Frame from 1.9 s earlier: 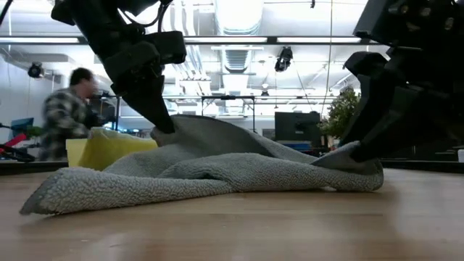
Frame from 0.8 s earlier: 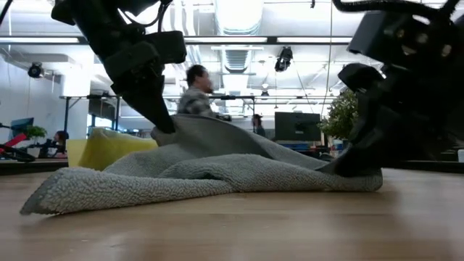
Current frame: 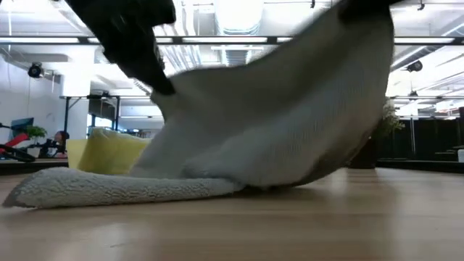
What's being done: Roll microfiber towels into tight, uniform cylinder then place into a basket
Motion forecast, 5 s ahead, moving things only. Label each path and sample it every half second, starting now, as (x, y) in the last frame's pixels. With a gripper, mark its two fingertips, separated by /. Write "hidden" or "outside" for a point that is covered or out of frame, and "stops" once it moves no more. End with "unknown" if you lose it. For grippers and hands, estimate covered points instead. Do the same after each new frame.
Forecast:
gray microfiber towel: (254, 129) (246, 102) (237, 74) (210, 86) (317, 51) (265, 59) (223, 73) (242, 89) (241, 122) (239, 156) (237, 166)
left gripper: (169, 95)/(174, 92) outside outside outside outside outside outside outside outside (117, 141)/(124, 136) (103, 148)/(110, 144)
right gripper: (342, 17)/(340, 11) outside outside outside outside outside outside outside outside (355, 145)/(351, 141) (364, 155)/(360, 150)

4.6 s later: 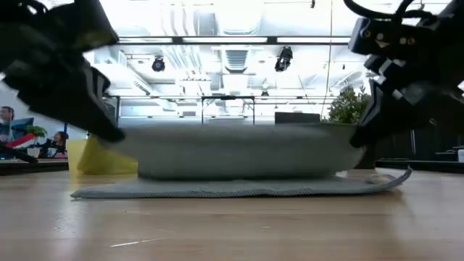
gray microfiber towel: (239, 162) (236, 166) (233, 170) (231, 175) (228, 179) (225, 183) (221, 185) (218, 186) stops
left gripper: (117, 141)/(124, 136) (99, 150)/(107, 145) (80, 159)/(89, 154) (74, 150)/(87, 147) (68, 140)/(84, 140) (62, 131)/(81, 133) (84, 159)/(99, 158) (107, 186)/(117, 183) (74, 188)/(84, 182) (20, 197)/(25, 187) (118, 122)/(129, 116)
right gripper: (355, 145)/(351, 141) (366, 157)/(362, 152) (378, 169)/(373, 163) (397, 164)/(386, 157) (416, 160)/(399, 151) (435, 155)/(412, 144) (392, 165)/(377, 156) (349, 174)/(342, 168) (316, 175)/(311, 170) (289, 158)/(284, 153) (308, 150)/(303, 144)

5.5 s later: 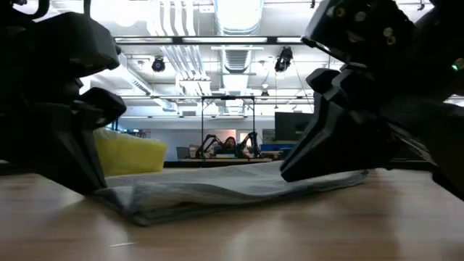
gray microfiber towel: (221, 190) (210, 202) (214, 203) (214, 203) (214, 203) (223, 208) (212, 217) (285, 204) (304, 201) (304, 201) (283, 204)
left gripper: (96, 196)/(106, 191) (0, 196)/(12, 191) (0, 168)/(0, 163) (99, 124)/(113, 120) (91, 173)/(128, 152) (92, 203)/(130, 186) (19, 233)/(46, 217) (162, 214)/(174, 198) (203, 208)/(212, 192) (203, 208)/(212, 193) (169, 213)/(190, 194)
right gripper: (286, 180)/(281, 170) (281, 183)/(276, 179) (298, 159)/(293, 153) (308, 137)/(300, 129) (347, 136)/(323, 129) (349, 104)/(311, 104) (441, 141)/(384, 136) (463, 199)/(390, 184) (463, 213)/(406, 195) (463, 228)/(408, 205) (445, 233)/(423, 220)

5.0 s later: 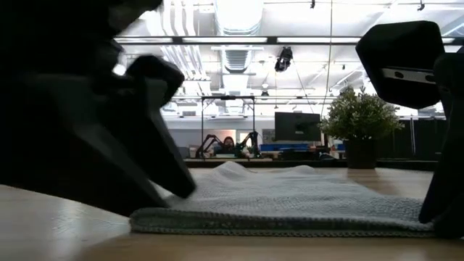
gray microfiber towel: (283, 204) (283, 194) (317, 194) (337, 190) (335, 180) (314, 140) (292, 113) (288, 110) (290, 111) (282, 87) (249, 89)
left gripper: (169, 213)/(190, 194) (44, 67)/(127, 52) (111, 96)/(166, 78) (159, 123)/(196, 102) (179, 147)/(213, 120) (192, 164)/(218, 138) (215, 144)/(228, 129) (251, 82)/(250, 71) (264, 67)/(260, 60) (224, 20)/(221, 14) outside
right gripper: (445, 233)/(423, 220) (437, 138)/(417, 128) (395, 157)/(382, 148) (366, 156)/(358, 148) (358, 125)/(351, 117) (324, 66)/(319, 60) (302, 30)/(297, 25) (299, 26)/(295, 21) (301, 27)/(296, 22) outside outside

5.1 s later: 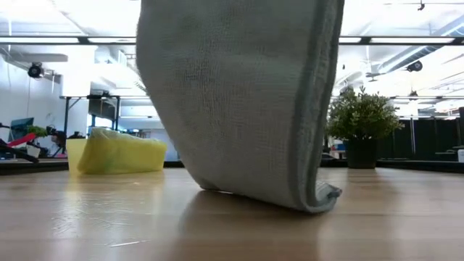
gray microfiber towel: (241, 91) (235, 100) (230, 108) (212, 120) (203, 127) (201, 130) (209, 125) (207, 122) (195, 128) (183, 149) (187, 112)
right gripper: outside outside outside outside outside outside (245, 46)/(251, 41) (280, 62)/(286, 56) (282, 94)/(288, 88) (294, 182)/(300, 173) (272, 70)/(278, 64)

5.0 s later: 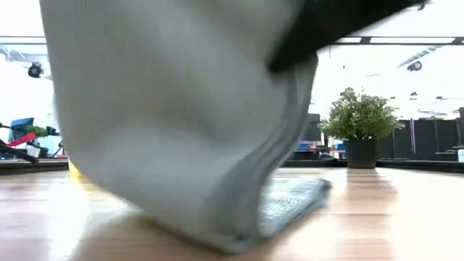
gray microfiber towel: (187, 112) (20, 4) (191, 144) (217, 160) (213, 165) (213, 175) (213, 178) (213, 178) (213, 178) (210, 178) (207, 178)
left gripper: outside outside (183, 67)/(188, 63) (190, 99)/(196, 95) (192, 125)/(197, 121) (179, 122)/(191, 116) (171, 118)/(196, 114) (196, 116)/(201, 113) (177, 123)/(182, 120) (169, 108)/(174, 106) (162, 97)/(167, 94)
right gripper: (272, 70)/(278, 64) outside (254, 113)/(257, 108) (254, 135)/(257, 130) (239, 147)/(243, 143) (254, 99)/(253, 96) (259, 79)/(255, 75) (247, 93)/(241, 88) (242, 111)/(235, 105) (245, 131)/(233, 125) (247, 147)/(232, 141)

